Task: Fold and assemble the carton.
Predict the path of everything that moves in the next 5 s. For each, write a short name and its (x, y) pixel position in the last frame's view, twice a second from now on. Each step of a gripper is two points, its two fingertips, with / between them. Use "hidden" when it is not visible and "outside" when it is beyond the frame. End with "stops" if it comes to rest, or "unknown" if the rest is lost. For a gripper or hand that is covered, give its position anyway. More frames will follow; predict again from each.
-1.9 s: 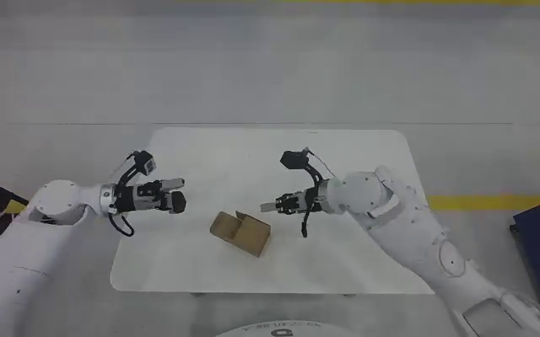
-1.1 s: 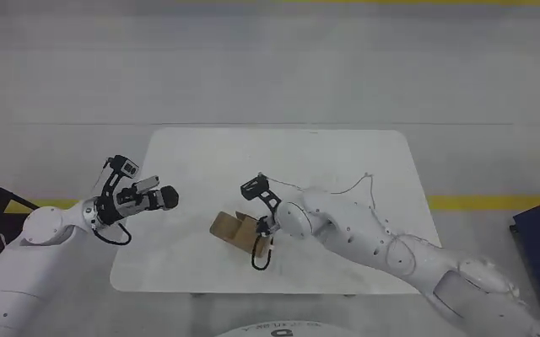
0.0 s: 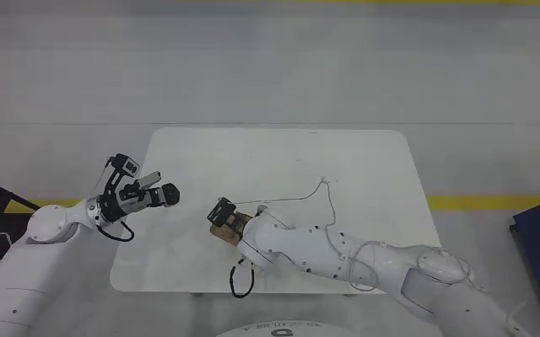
brown cardboard carton: (241, 233) (246, 227) (246, 227) (250, 218) (254, 210) (257, 203) hidden (273, 195) (273, 193) (267, 205) (272, 215)
robot's right gripper: (237, 250)/(266, 210) (248, 227)/(286, 198) (246, 245)/(282, 211) (251, 222)/(291, 200) (258, 213)/(301, 198) (246, 199)/(289, 183) (256, 199)/(294, 186) (270, 197)/(291, 189) (279, 189)/(280, 189) (277, 197)/(278, 197) (278, 210)/(286, 210)

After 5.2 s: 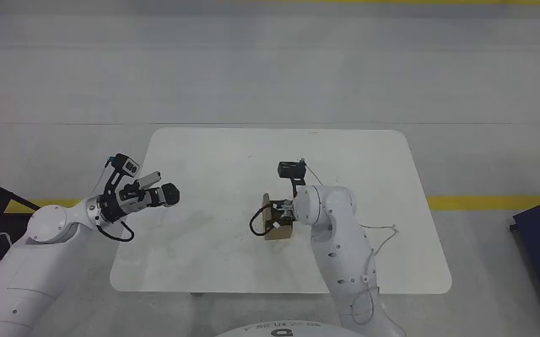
robot's right gripper: (278, 210)/(292, 210) (278, 211)/(279, 211) (278, 208)/(282, 207) (279, 210)/(282, 209) (276, 210)/(283, 209) (271, 212)/(283, 210) (269, 213)/(284, 210) (267, 211)/(283, 208) (259, 209)/(277, 208) (258, 221)/(273, 217) (260, 213)/(274, 211)

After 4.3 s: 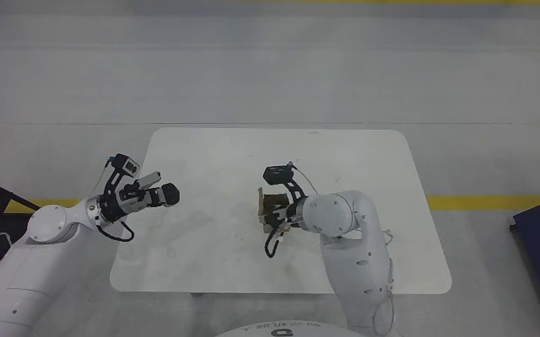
robot's right gripper: (255, 219)/(271, 215) (260, 215)/(275, 213) (261, 212)/(275, 211) (261, 206)/(275, 205) (264, 185)/(276, 190) (261, 195)/(275, 200) (261, 195)/(273, 200) (262, 199)/(273, 204) (263, 204)/(275, 209) (264, 203)/(275, 208) (270, 192)/(283, 200)

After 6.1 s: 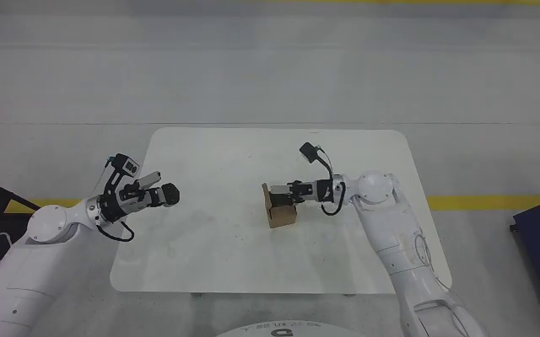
robot's left gripper: (179, 192)/(158, 174) (179, 192)/(158, 174) (179, 192)/(158, 174) (179, 192)/(158, 174) (179, 192)/(158, 174) (179, 192)/(158, 174) (186, 196)/(167, 179) (240, 197)/(239, 179) (254, 200)/(265, 190) (260, 198)/(272, 190) (266, 199)/(267, 199)
robot's right gripper: (272, 188)/(284, 195) (283, 168)/(279, 186) (275, 165)/(277, 193) (277, 169)/(279, 197) (287, 163)/(280, 196) (277, 169)/(278, 197) (278, 172)/(278, 195) (278, 175)/(277, 196) stops

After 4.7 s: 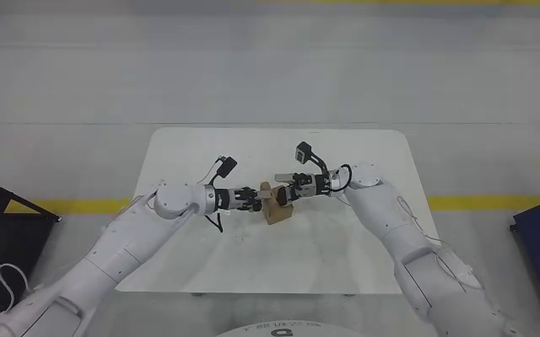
brown cardboard carton: (276, 204) (283, 207) (278, 206) (274, 204) (273, 204) (273, 204) (274, 205) (265, 205) (258, 206) (251, 206) (251, 205)
robot's left gripper: (262, 201)/(272, 194) (266, 200)/(266, 200) (258, 200)/(259, 200) (257, 198)/(257, 198) (246, 197)/(261, 190) (252, 192)/(259, 188) (256, 191)/(257, 191) (247, 191)/(247, 191) (231, 192)/(232, 192) (215, 193)/(231, 182) (211, 218)/(232, 207)
robot's right gripper: (276, 175)/(276, 197) (275, 176)/(275, 197) (275, 177)/(275, 198) (273, 178)/(274, 199) (272, 178)/(274, 199) (271, 178)/(273, 199) (271, 178)/(273, 199) (271, 181)/(272, 201) (276, 183)/(275, 201) (271, 184)/(272, 202) (268, 185)/(270, 203)

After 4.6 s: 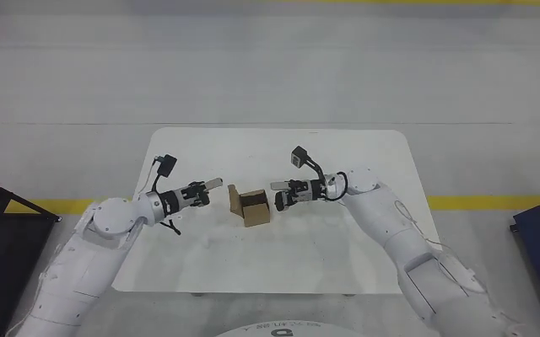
brown cardboard carton: (251, 206) (251, 205) (252, 201) (253, 197) (254, 196) (254, 196) (256, 199) (261, 199) stops
robot's left gripper: (207, 194)/(223, 180) (217, 211)/(236, 202) (228, 202)/(244, 196) (224, 197)/(242, 190) (225, 195)/(243, 188) (220, 189)/(240, 182) (232, 194)/(252, 191) (238, 196)/(257, 194) stops
robot's right gripper: (272, 184)/(273, 202) (265, 186)/(268, 204) (255, 189)/(261, 207) (278, 175)/(268, 192) (268, 169)/(262, 190) (261, 168)/(259, 193) (259, 171)/(257, 196) (269, 168)/(262, 192) (289, 179)/(285, 197) (276, 188)/(280, 200) (273, 189)/(277, 196)

